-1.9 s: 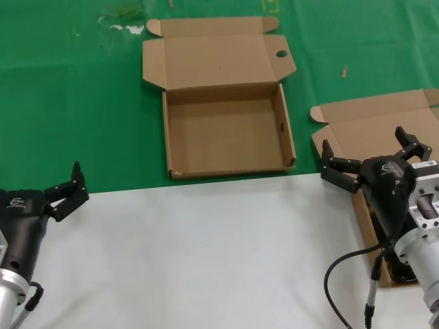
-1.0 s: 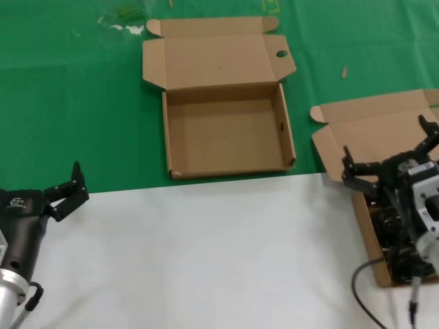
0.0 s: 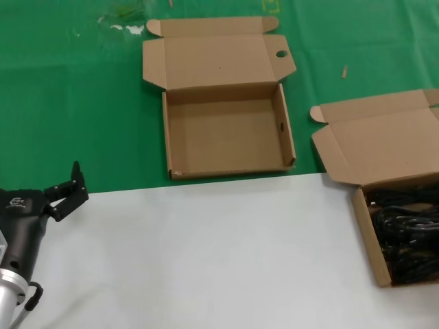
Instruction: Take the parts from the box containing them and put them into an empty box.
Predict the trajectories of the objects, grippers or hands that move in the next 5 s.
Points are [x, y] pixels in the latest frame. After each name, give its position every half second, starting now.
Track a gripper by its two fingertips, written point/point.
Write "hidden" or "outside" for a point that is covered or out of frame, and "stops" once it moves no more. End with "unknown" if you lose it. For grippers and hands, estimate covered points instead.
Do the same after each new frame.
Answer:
bundled black power cord: [420, 221] [420, 221] [420, 221] [420, 221] [420, 221] [419, 219] [418, 208] [402, 164] [268, 143] [242, 124] [231, 118]
right gripper: outside outside outside [438, 236]/[434, 176] [438, 235]/[434, 182] [429, 226]/[427, 202] [421, 212]/[421, 201] [402, 169]/[403, 157] [265, 147]/[266, 134] [238, 128]/[237, 115] [227, 124]/[224, 104]

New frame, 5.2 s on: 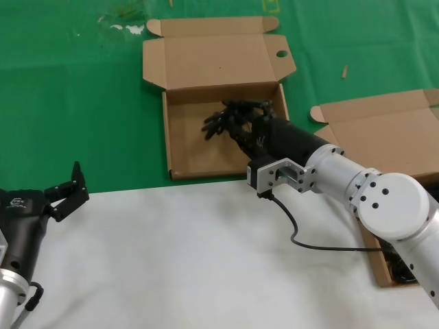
bundled black power cord: [231, 118] [216, 127] [204, 135] stops
right gripper: [227, 126]/[224, 103] [229, 136]/[227, 94] [231, 145]/[230, 86] [231, 147]/[233, 85] [232, 148]/[236, 85] [234, 149]/[252, 84] [244, 146]/[282, 87] [263, 143]/[319, 94] [292, 142]/[358, 108] [320, 141]/[392, 124] [326, 142]/[400, 127]

